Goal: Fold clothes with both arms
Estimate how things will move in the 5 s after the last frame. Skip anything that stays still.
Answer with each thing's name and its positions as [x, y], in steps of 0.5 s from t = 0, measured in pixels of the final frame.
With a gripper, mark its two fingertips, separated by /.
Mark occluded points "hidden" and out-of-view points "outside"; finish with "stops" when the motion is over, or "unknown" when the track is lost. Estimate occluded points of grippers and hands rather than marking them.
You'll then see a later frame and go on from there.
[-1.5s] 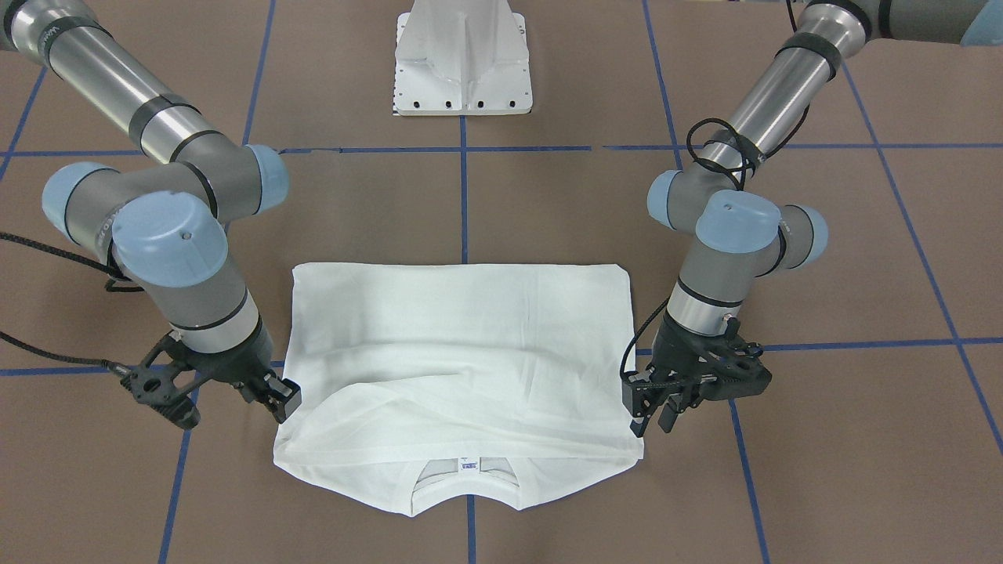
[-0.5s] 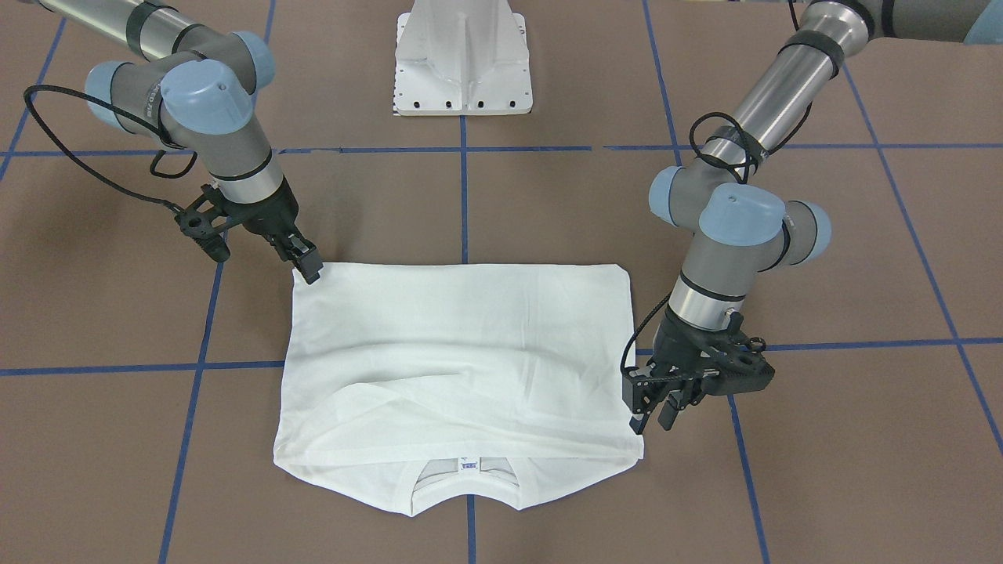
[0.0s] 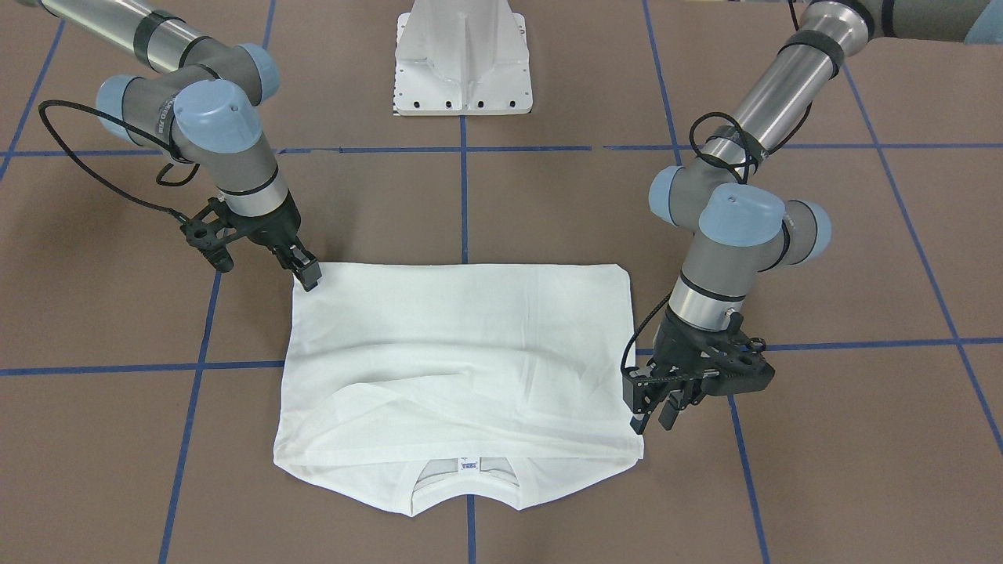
white T-shirt: [461, 381] [456, 375] [452, 369] [433, 333] [402, 271] [373, 213] [373, 210] [373, 206] [379, 215] [389, 230] [399, 246]
robot's left gripper: [663, 427]/[637, 431] [661, 426]/[634, 430] [627, 380]/[601, 382] [578, 309]/[554, 309] [565, 256]/[543, 256] [560, 227]/[538, 232] [551, 206]/[525, 214] [544, 198]/[519, 206] [541, 209]/[520, 215] [530, 219]/[530, 219] [546, 268]/[545, 268]
robot's right gripper: [312, 287]/[290, 266] [307, 276]/[306, 275] [299, 245]/[299, 245] [303, 163]/[302, 163] [317, 88]/[316, 87] [331, 48]/[330, 48] [332, 57]/[322, 47] [307, 130]/[282, 96] [294, 146]/[268, 112] stops

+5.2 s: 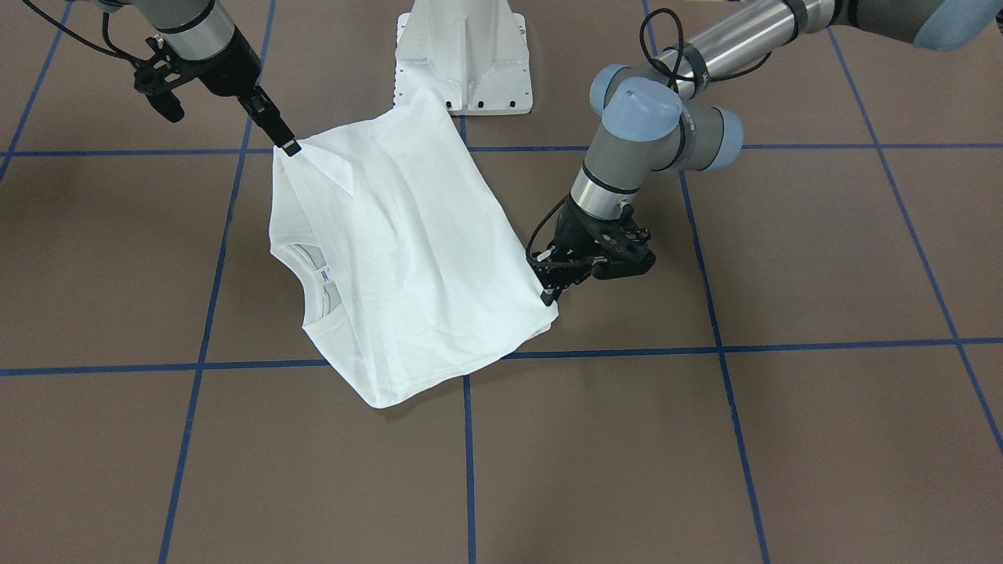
white T-shirt: [403, 252] [417, 283] [431, 314] [442, 337] stops
robot's left gripper: [547, 300]/[547, 300] [540, 401]/[540, 401] [549, 448]/[549, 448] [586, 452]/[559, 457] [616, 385]/[589, 385] [649, 342]/[624, 341] [654, 337]/[628, 335] [656, 336]/[629, 334] [657, 333]/[629, 331] [656, 331]/[628, 329] [652, 322]/[623, 320]
robot's right gripper: [295, 152]/[270, 119] [301, 158]/[276, 126] [314, 169]/[289, 138] [348, 188]/[317, 161] [386, 177]/[342, 165] [416, 174]/[364, 172] [425, 195]/[372, 200] [419, 211]/[368, 218] [427, 223]/[376, 231] [378, 246]/[325, 257] [282, 237]/[224, 249]

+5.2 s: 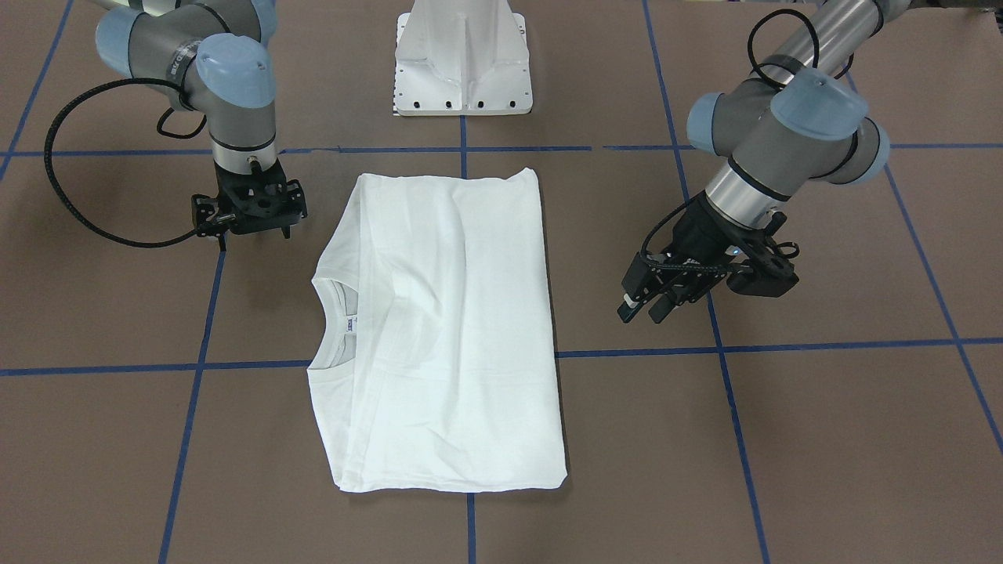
robot's right gripper: [295, 236]/[236, 247] [382, 260]/[323, 265] [416, 276]/[364, 277] [415, 274]/[373, 272] [416, 276]/[377, 275] [411, 278]/[387, 278] [399, 278]/[398, 278] [368, 278]/[367, 278] [370, 279]/[355, 279] [380, 259]/[331, 259] [392, 223]/[349, 217]

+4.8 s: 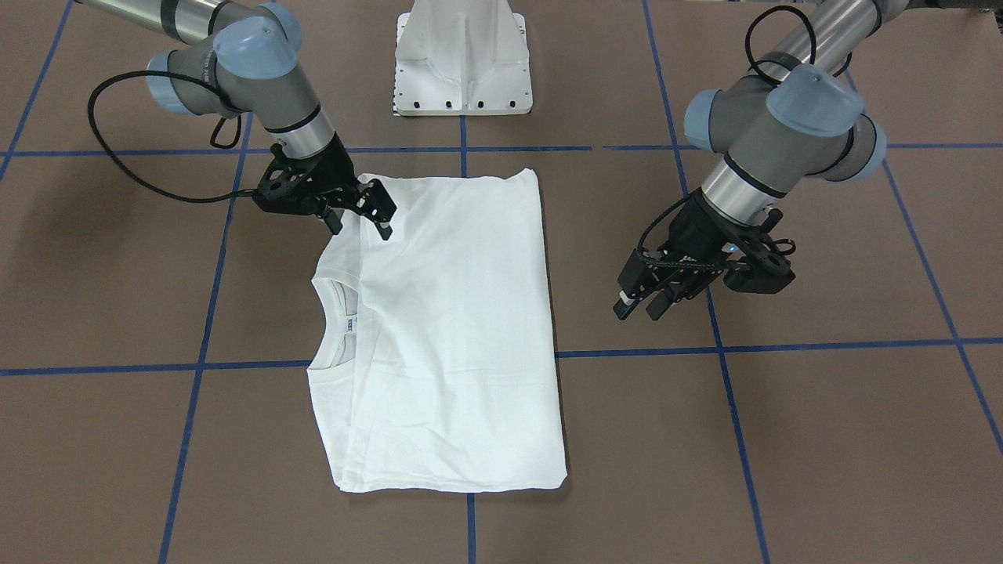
robot's left gripper: [649, 317]/[618, 316] [650, 317]/[619, 316] [650, 317]/[619, 316] [650, 317]/[619, 316] [650, 317]/[619, 316] [651, 317]/[620, 316] [642, 310]/[612, 310] [575, 225]/[549, 225] [544, 179]/[519, 183] [539, 171]/[516, 174] [534, 166]/[513, 169]
robot's right gripper: [386, 237]/[341, 233] [372, 209]/[333, 199] [368, 198]/[336, 182] [380, 192]/[350, 174] [380, 191]/[357, 176] [373, 188]/[366, 184] [365, 174]/[364, 173] [366, 165]/[365, 164] stops

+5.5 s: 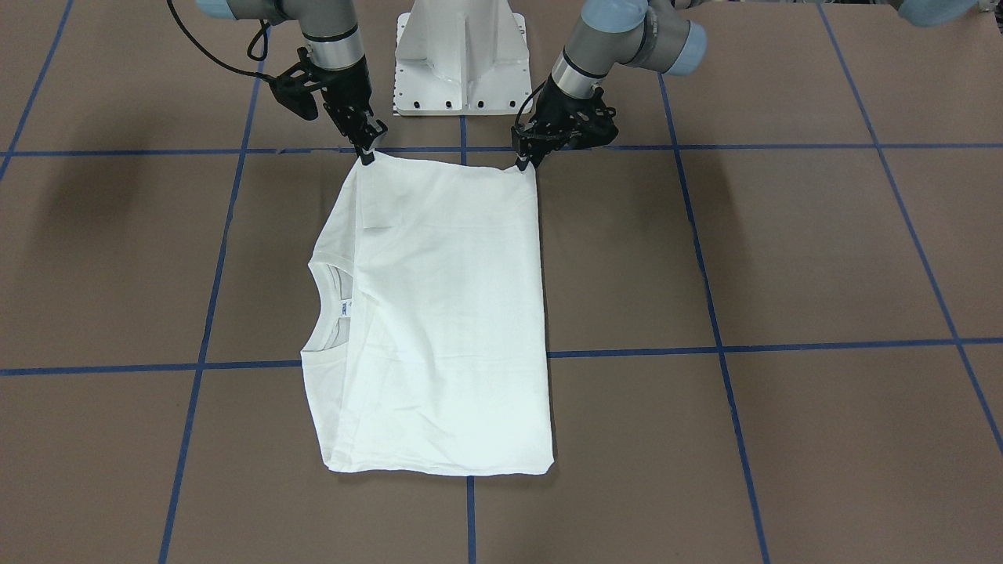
white T-shirt: [434, 320] [438, 309] [447, 288] [454, 275] [455, 272] [456, 270] [457, 283] [457, 300] [457, 312] stops
robot's left gripper: [529, 168]/[520, 170] [524, 159]/[524, 159] [524, 108]/[523, 108] [516, 85]/[515, 85] [512, 81]/[511, 81] [516, 137]/[515, 137] [545, 238]/[543, 238] [557, 304]/[556, 305] [567, 322]/[565, 322] [593, 354]/[580, 355] [631, 371]/[599, 374]
robot's right gripper: [368, 163]/[366, 162] [373, 160]/[371, 159] [387, 137]/[385, 136] [394, 116]/[392, 115] [387, 122]/[385, 121] [368, 175]/[366, 174] [363, 256]/[361, 255] [371, 313]/[369, 312] [373, 338]/[370, 336] [361, 372]/[343, 361] [284, 396]/[234, 373]

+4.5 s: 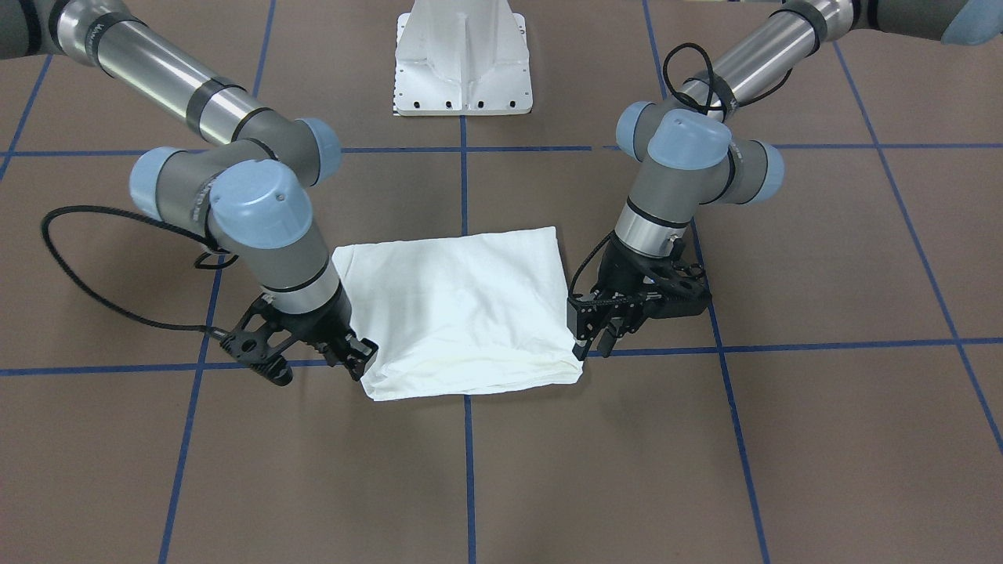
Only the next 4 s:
robot's left gripper: [595, 355]/[580, 357] [632, 371]/[600, 374] [712, 350]/[677, 344] [900, 328]/[859, 314] outside outside outside outside outside
robot's right gripper: [358, 373]/[338, 362] [281, 396]/[230, 373] [132, 374]/[72, 361] outside outside outside outside outside outside

